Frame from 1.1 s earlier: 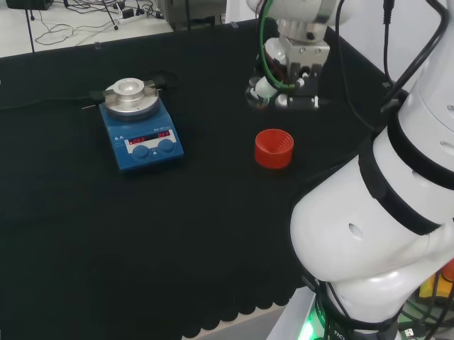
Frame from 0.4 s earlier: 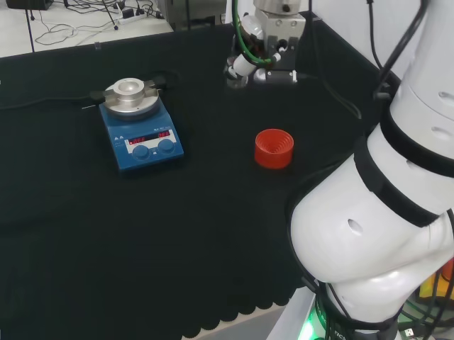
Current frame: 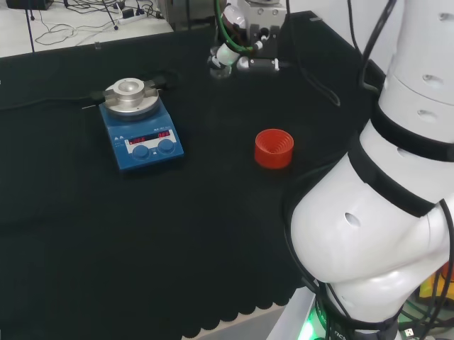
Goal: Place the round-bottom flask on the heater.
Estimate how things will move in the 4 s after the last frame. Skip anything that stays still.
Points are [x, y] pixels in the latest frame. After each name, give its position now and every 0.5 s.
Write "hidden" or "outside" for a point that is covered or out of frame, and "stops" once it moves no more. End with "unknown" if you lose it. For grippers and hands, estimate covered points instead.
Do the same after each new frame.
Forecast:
clear round-bottom flask: [221, 66] [194, 57] [169, 58] [155, 63] [142, 68] [131, 73] [128, 77] [128, 80] [128, 82]
robot's hand: [219, 60] [193, 50] [167, 51] [148, 52] [135, 61] [129, 67] [126, 71] stops

